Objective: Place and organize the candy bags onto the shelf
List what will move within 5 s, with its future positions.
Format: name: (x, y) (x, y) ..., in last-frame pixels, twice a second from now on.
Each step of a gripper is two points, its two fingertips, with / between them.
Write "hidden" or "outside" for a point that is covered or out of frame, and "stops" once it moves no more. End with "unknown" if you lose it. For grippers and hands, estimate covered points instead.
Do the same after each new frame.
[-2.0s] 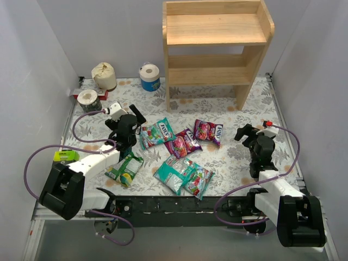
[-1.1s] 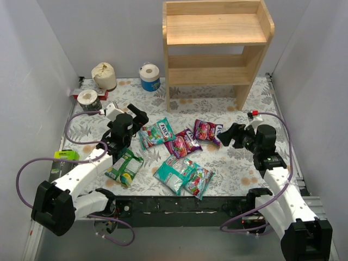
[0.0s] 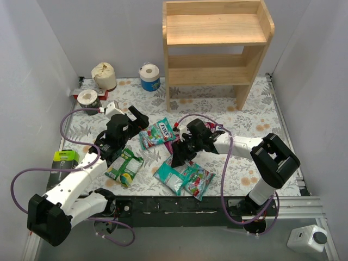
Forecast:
teal and white candy bag: (175, 174) (171, 179) (170, 168) (175, 124) (187, 65) (193, 21) (193, 21) (191, 23) (190, 24) stops
robot's left gripper: (132, 126)/(147, 117) (132, 127)/(147, 117) (130, 122)/(146, 112) (121, 116)/(138, 107) (119, 118)/(137, 109) (119, 120)/(137, 110) (120, 120)/(138, 111) (120, 121)/(138, 112) stops
robot's right gripper: (171, 166)/(179, 160) (172, 173)/(176, 170) (173, 169)/(173, 169) (180, 105)/(180, 105) (200, 59)/(200, 59) (204, 19)/(204, 19) (202, 17)/(202, 17) (201, 20)/(203, 19) (199, 19)/(205, 18) (198, 13)/(215, 10) (201, 30)/(213, 28)

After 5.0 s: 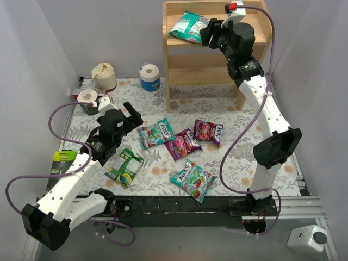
teal Fox's candy bag: (194, 181) (194, 181) (194, 181) (194, 181) (194, 181) (193, 181) (192, 180) (187, 138) (188, 109) (222, 51) (250, 20)
robot's right gripper: (200, 30)/(212, 29) (205, 28)/(219, 27) (199, 98)/(215, 95) (198, 147)/(211, 144) (199, 165)/(211, 164) (196, 173)/(203, 173) (200, 174)/(200, 174) (194, 136)/(194, 136) (198, 110)/(198, 110) (227, 52)/(227, 52) (253, 27)/(253, 27)

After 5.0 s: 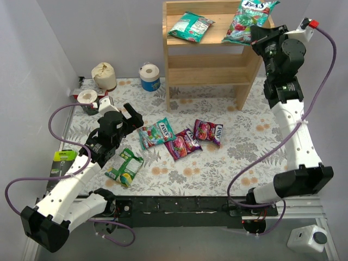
teal Fox's candy bag: (250, 20) (233, 20) (224, 14) (223, 17) stops
robot's left gripper: (123, 124)/(140, 115) (122, 124)/(140, 115) (122, 124)/(139, 114) (121, 124)/(139, 114) (122, 124)/(139, 114) (122, 125)/(139, 115) (122, 125)/(139, 115) (123, 125)/(141, 116) (134, 129)/(152, 121) (131, 142)/(143, 133) (141, 143)/(142, 141)
robot's right gripper: (253, 27)/(253, 27) (239, 24)/(239, 24) (231, 17)/(231, 17) (229, 18)/(230, 24) (234, 23)/(237, 28) (225, 25)/(231, 27) (225, 69)/(243, 68) (212, 131)/(224, 130) (198, 151)/(207, 151) (193, 150)/(200, 150) (186, 150)/(192, 152)

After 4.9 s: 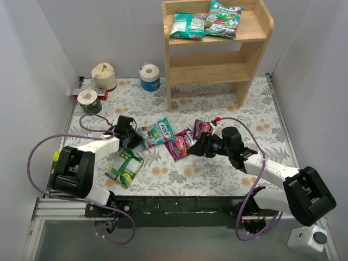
teal Fox's candy bag: (156, 133) (160, 133) (162, 135) (163, 139) (158, 141) (164, 135) (195, 68) (255, 19) (267, 10) (261, 17) (252, 17)
robot's left gripper: (139, 143)/(142, 140) (150, 143)/(150, 143) (157, 145)/(157, 144) (159, 150)/(160, 150) (162, 151)/(163, 150) (154, 146)/(166, 133) (137, 121)/(154, 112) (138, 123)/(157, 119) (139, 123)/(158, 121) (139, 127)/(157, 124) (137, 126)/(154, 123)
robot's right gripper: (187, 151)/(193, 152) (178, 144)/(186, 147) (165, 141)/(174, 146) (167, 139)/(172, 144) (163, 143)/(165, 145) (168, 138)/(168, 138) (191, 83)/(191, 83) (252, 28)/(252, 28) (272, 12)/(272, 12) (268, 23)/(268, 23) (258, 22)/(258, 22)

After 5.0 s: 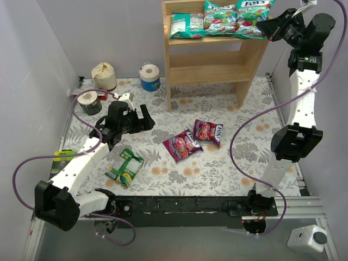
teal Fox's candy bag: (252, 17) (250, 18) (250, 18) (250, 18) (250, 17) (250, 17) (250, 17) (249, 17) (248, 16) (245, 17) (244, 17)
robot's right gripper: (257, 22)/(257, 22) (251, 22)/(256, 22) (258, 27)/(266, 27) (252, 27)/(261, 27) (248, 31)/(258, 36) (255, 33)/(264, 39) (254, 31)/(261, 37) (255, 34)/(261, 39) (254, 34)/(254, 34) (267, 25)/(267, 25) (257, 27)/(258, 28)

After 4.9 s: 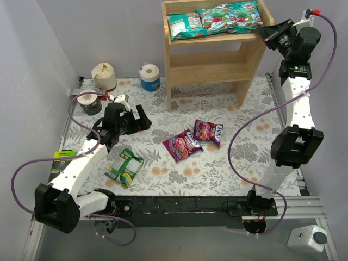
purple candy bag: (183, 145) (183, 145) (183, 145) (183, 145) (183, 145) (183, 145) (185, 146) (190, 143) (193, 125) (192, 96) (190, 69)
purple candy bag: (208, 132) (208, 132) (208, 132) (208, 132) (208, 132) (208, 132) (209, 131) (214, 127) stops
robot's right gripper: (258, 28)/(258, 28) (263, 29)/(271, 37) (247, 72)/(260, 76) (195, 145)/(205, 144) (198, 158)/(207, 161) (186, 150)/(193, 159) (188, 155)/(188, 155) (195, 149)/(195, 149) (196, 132)/(196, 132) (205, 93)/(205, 93) (193, 62)/(193, 62)

